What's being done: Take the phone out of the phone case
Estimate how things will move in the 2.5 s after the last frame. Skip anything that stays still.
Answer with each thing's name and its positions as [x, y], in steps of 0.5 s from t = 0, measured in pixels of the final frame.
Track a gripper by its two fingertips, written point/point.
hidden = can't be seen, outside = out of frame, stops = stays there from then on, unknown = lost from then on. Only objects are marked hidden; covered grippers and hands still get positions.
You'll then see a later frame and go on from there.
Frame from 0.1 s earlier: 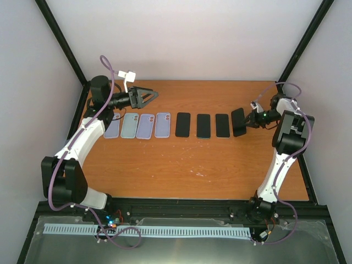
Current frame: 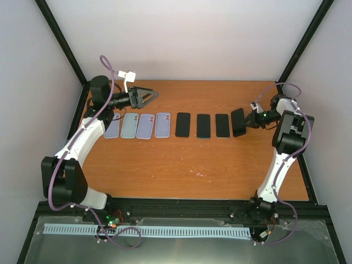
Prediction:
robot's left gripper: [153, 92]/[158, 95] [153, 92]/[158, 95] [151, 90]/[158, 92] [128, 83]/[139, 83] [104, 98]/[119, 96] [103, 110]/[120, 108]
robot's right gripper: [241, 124]/[241, 125] [240, 125]/[244, 128] [245, 121]/[254, 125] [247, 105]/[261, 106] [229, 113]/[245, 108] [229, 124]/[245, 119]

